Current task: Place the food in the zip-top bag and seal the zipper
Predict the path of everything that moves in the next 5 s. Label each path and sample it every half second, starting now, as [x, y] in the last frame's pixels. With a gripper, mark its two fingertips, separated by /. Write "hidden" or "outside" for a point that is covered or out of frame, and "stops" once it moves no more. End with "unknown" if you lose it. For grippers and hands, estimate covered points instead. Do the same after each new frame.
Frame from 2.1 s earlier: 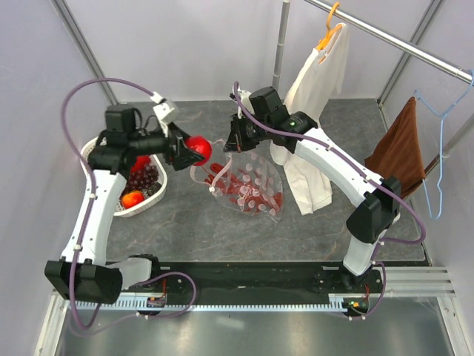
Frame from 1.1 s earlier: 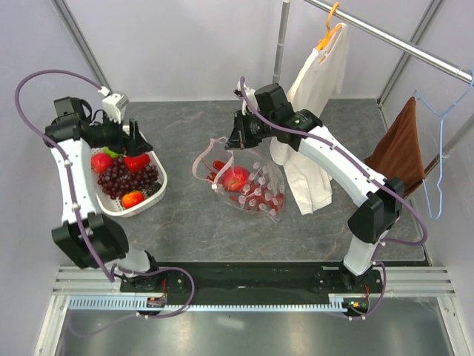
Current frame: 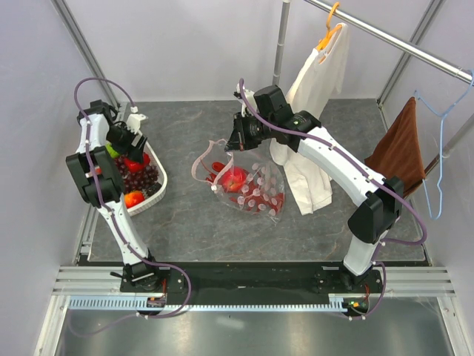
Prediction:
clear zip-top bag: [242, 179] [242, 179] [242, 179] [242, 179] [243, 180] [243, 180] [244, 180] [241, 177] [230, 171] stops
red apple: [233, 179] [233, 179] [234, 179] [234, 180] [237, 181] [240, 182] [242, 182] [241, 183] [237, 184] [241, 191] [243, 191]
red bell pepper: [136, 162] [132, 150] [166, 152] [211, 159] [215, 167] [218, 173] [221, 174] [223, 174] [227, 170] [237, 172] [239, 173]
red toy lobster: [246, 190] [246, 190] [246, 190] [247, 191] [248, 192] [249, 193] [250, 193] [245, 192] [227, 186] [224, 180] [224, 179]
left gripper: [139, 162]/[145, 144] [132, 151]/[138, 135] [165, 154]/[164, 137] [209, 161]/[198, 142] [198, 155]/[183, 136] [189, 155]/[170, 136] [196, 174]/[186, 161] [205, 177]/[203, 173] [213, 168]/[211, 164] [193, 157]/[177, 138] [154, 171]/[146, 147]
right gripper: [225, 148]/[227, 150] [225, 149]/[227, 150] [225, 149]/[228, 151] [226, 149]/[228, 151] [225, 150]/[227, 151] [225, 150]/[227, 152] [225, 150]/[227, 151] [229, 149]/[231, 151] [239, 148]/[241, 149] stops

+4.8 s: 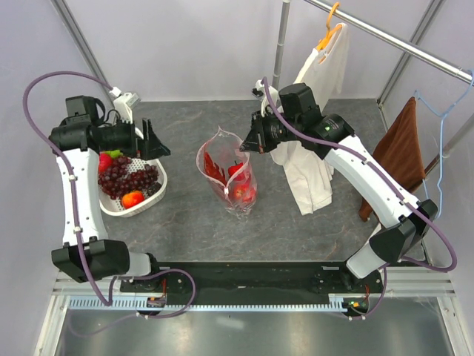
orange-red peach: [133, 200] [133, 200] [133, 200] [130, 194] [127, 182] [178, 148] [225, 141] [234, 165] [236, 171] stops
left gripper: [170, 153]/[153, 131] [137, 189]/[139, 164] [129, 195]/[138, 184] [121, 193]/[138, 189] [117, 183]/[137, 178] [176, 159]/[178, 141] [226, 154]/[223, 129] [182, 146]/[172, 123] [142, 169]/[142, 147] [134, 176]/[141, 156] [139, 178]/[148, 162]

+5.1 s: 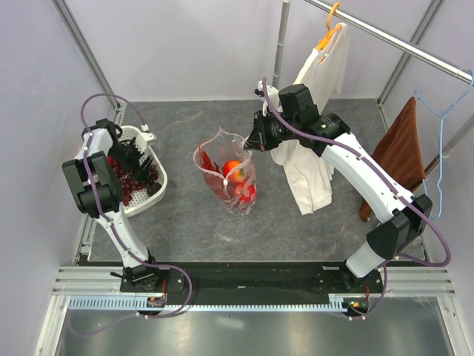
clear zip-top bag: [226, 171] [225, 171] [225, 171] [225, 171] [226, 171] [227, 172] [229, 173] [230, 173] [230, 175] [221, 193] [220, 193]
red apple: [244, 191] [244, 191] [244, 191] [244, 191] [244, 192] [245, 192] [248, 193] [248, 193] [249, 193] [228, 216] [230, 222]
bunch of purple grapes: [139, 181] [136, 177] [128, 162] [159, 120] [215, 137] [227, 157] [234, 185] [234, 186] [235, 188] [230, 197] [231, 199]
red toy lobster: [219, 179] [218, 179] [218, 179] [218, 179] [219, 179] [220, 181] [219, 180] [220, 180] [221, 182] [215, 206] [215, 205]
left gripper: [141, 179]/[150, 164] [140, 170]/[144, 164] [130, 153]/[133, 148] [157, 116]/[156, 109] [212, 130]/[209, 120] [223, 155]/[219, 140] [208, 174]/[205, 142] [200, 184]/[200, 164] [209, 182]/[208, 174] [217, 171]/[217, 168] [215, 164]/[214, 160]
right gripper: [244, 148]/[246, 149] [243, 148]/[245, 150] [243, 148]/[245, 150] [243, 148]/[245, 150] [243, 149]/[245, 150] [243, 149]/[245, 150] [242, 150]/[244, 151] [241, 151]/[243, 152] [238, 151]/[240, 152] [225, 142]/[231, 146] [234, 135]/[250, 142]

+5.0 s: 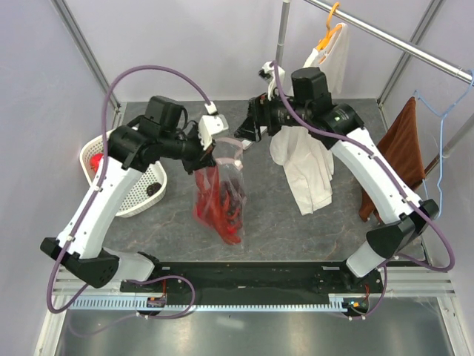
clear zip-top bag: [220, 193] [205, 187] [222, 208] [221, 203] [221, 188] [236, 191] [237, 189] [238, 187] stops
red apple: [230, 222] hidden [225, 248] [213, 230] hidden hidden hidden hidden hidden hidden hidden
red bell pepper: hidden hidden [224, 234] [216, 220] hidden hidden hidden hidden hidden hidden hidden
orange-red peach: hidden hidden [217, 226] hidden hidden [227, 182] hidden hidden hidden hidden hidden
bunch of purple grapes: [231, 199] hidden [238, 210] [231, 200] [226, 181] [245, 192] [248, 189] stops
red toy lobster: [215, 205] [213, 192] [227, 213] [223, 208] [228, 193] [237, 202] stops
left gripper: [215, 164]/[214, 160] [212, 178]/[212, 174] [219, 180]/[217, 177] [222, 177]/[221, 174] [222, 188]/[220, 185] [225, 188]/[223, 185] [230, 179]/[229, 176] [232, 177]/[231, 174] [233, 177]/[231, 174] [232, 177]/[231, 173] [233, 180]/[232, 163]
right gripper: [235, 134]/[250, 142] [242, 148]/[261, 154] [247, 159]/[269, 167] [251, 167]/[275, 176] [250, 167]/[274, 176] [249, 175]/[273, 185] [267, 182]/[290, 193] [264, 184]/[284, 187] [256, 181]/[266, 167] [256, 173]/[261, 166] [257, 171]/[259, 168]

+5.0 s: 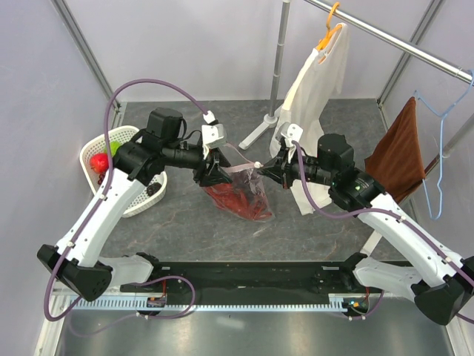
clear zip-top bag: [237, 185] [232, 186] [233, 187] [233, 187] [233, 186] [232, 184] [232, 183] [231, 183] [231, 184] [232, 186] [218, 160]
bunch of purple grapes: [248, 186] [245, 186] [244, 186] [244, 185] [244, 185] [244, 184] [243, 183] [243, 183] [243, 184] [244, 185] [229, 160]
red toy lobster: [235, 200] [232, 199] [231, 198] [231, 198] [230, 197] [230, 194] [229, 194] [229, 195] [229, 196] [230, 196] [217, 170]
left gripper: [232, 181]/[230, 165] [248, 173]/[250, 152] [257, 170]/[258, 157] [259, 168]/[258, 163] [236, 162]/[234, 158] [203, 156]/[202, 153] [184, 156]/[182, 152] [180, 163]/[175, 147] [203, 166]/[195, 155] [224, 165]/[223, 160] [215, 142]/[214, 138]
right gripper: [257, 171]/[259, 168] [258, 172]/[259, 169] [258, 172]/[259, 169] [258, 171]/[260, 168] [258, 170]/[260, 167] [261, 168]/[262, 166] [261, 168]/[263, 166] [261, 168]/[263, 165] [260, 169]/[261, 166] [259, 170]/[261, 168] [256, 173]/[274, 151]

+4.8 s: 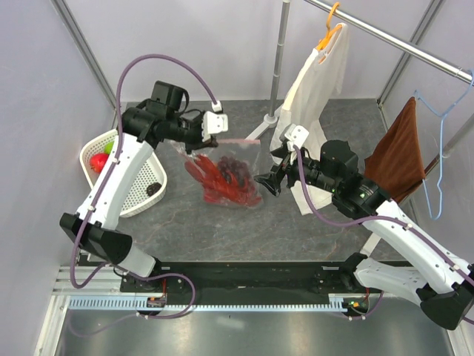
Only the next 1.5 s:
clear zip-top bag: [222, 171] [212, 147] [216, 165] [221, 190]
red apple: [213, 193] hidden [218, 156] [218, 157]
bunch of purple grapes: [234, 171] [222, 147] [225, 156] [230, 172]
red toy lobster: [221, 182] [212, 154] [211, 171] [211, 196]
left gripper: [218, 145]/[217, 141] [211, 139]/[211, 135] [215, 178]/[216, 174] [220, 193]/[215, 177]
right gripper: [254, 178]/[271, 153] [260, 168]/[279, 150] [264, 167]/[283, 152] [276, 176]/[295, 159]

